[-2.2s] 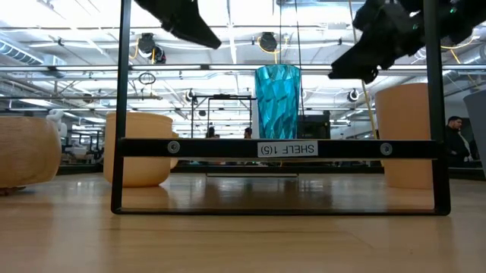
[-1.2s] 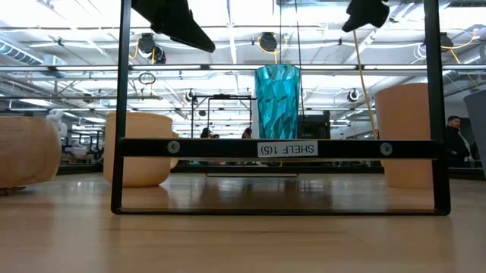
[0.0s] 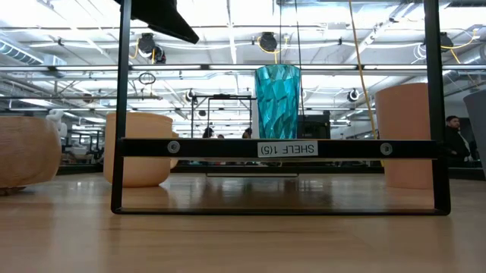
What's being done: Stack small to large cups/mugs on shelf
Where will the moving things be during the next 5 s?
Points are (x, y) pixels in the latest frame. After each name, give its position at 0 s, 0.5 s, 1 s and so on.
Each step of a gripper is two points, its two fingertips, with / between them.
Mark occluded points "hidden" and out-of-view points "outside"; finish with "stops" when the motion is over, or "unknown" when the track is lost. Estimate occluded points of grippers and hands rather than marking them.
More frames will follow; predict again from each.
gray ribbed cup: (484, 133) (484, 133) (484, 133) (484, 133) (484, 133) (484, 129) (483, 87) (472, 42) (462, 34) (359, 11) (317, 4)
robot's left gripper: (199, 41)/(195, 37) (200, 41)/(196, 36) (200, 41)/(195, 36) (203, 36)/(199, 32) (205, 34)/(201, 28) stops

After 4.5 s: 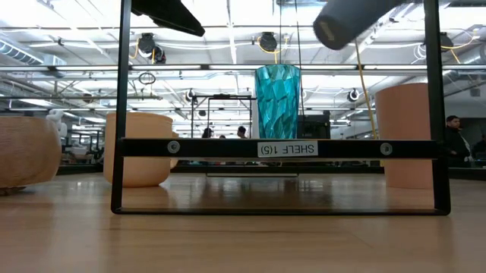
gray ribbed cup: (359, 11) (317, 4) (290, 1) (286, 1) (285, 1) (282, 0) (280, 0) (281, 4) (286, 14) (292, 24) (293, 46)
robot's left gripper: (205, 34)/(201, 28) (205, 34)/(201, 28) (205, 34)/(201, 28) (205, 34)/(201, 28) (205, 36)/(201, 31) (207, 33)/(203, 27) (207, 33)/(204, 28) (201, 40)/(201, 39) (193, 48)/(197, 45) stops
robot's right gripper: outside outside outside outside outside outside outside outside outside (299, 5)/(299, 5) (298, 27)/(298, 27)

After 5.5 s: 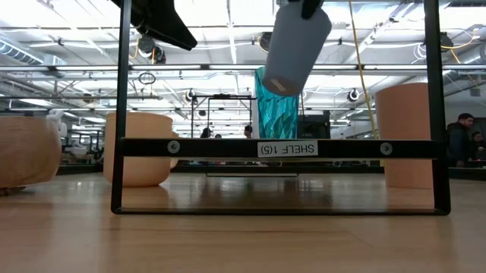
gray ribbed cup: (296, 50) (290, 77) (290, 87) (290, 96) (289, 105) stops
robot's left gripper: (193, 49)/(197, 46) (193, 49)/(197, 46) (193, 49)/(197, 46) (193, 49)/(197, 46) (193, 49)/(197, 46) (193, 49)/(197, 46) (193, 49)/(197, 46) (193, 49)/(197, 46) (193, 47)/(196, 44) (192, 43)/(194, 39) (186, 30)/(186, 23)
robot's right gripper: (307, 34)/(307, 34) (309, 66)/(309, 66) (315, 84)/(314, 84) (315, 95)/(313, 95) (310, 94)/(307, 94) (312, 94)/(305, 94) (316, 86)/(302, 86) (324, 51)/(315, 56) outside/(329, 10) outside outside

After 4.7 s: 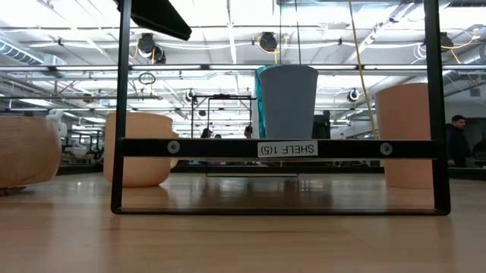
robot's left gripper: (191, 38)/(192, 34) (184, 26)/(184, 19) (178, 17)/(177, 9) (179, 17)/(178, 10) (182, 21)/(181, 16) (182, 21)/(182, 16) (188, 31)/(188, 27) stops
robot's right gripper: outside outside (368, 17)/(361, 25) (452, 8)/(438, 22) outside outside outside outside outside outside outside

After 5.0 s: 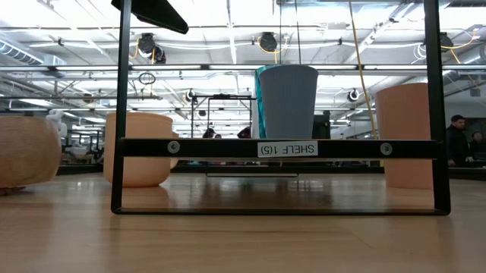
clear footed mug with white interior: hidden hidden hidden hidden (475, 24) (438, 12) hidden hidden hidden hidden hidden

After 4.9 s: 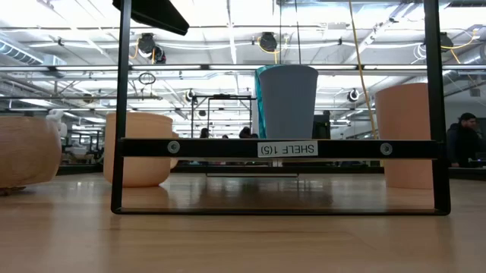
clear footed mug with white interior: hidden hidden hidden hidden hidden hidden (282, 8) (302, 28) (321, 49) (331, 74) (327, 89)
robot's right gripper: outside outside outside outside outside outside outside (338, 17)/(338, 17) (353, 28)/(353, 28) (363, 55)/(363, 55) (354, 75)/(354, 75)

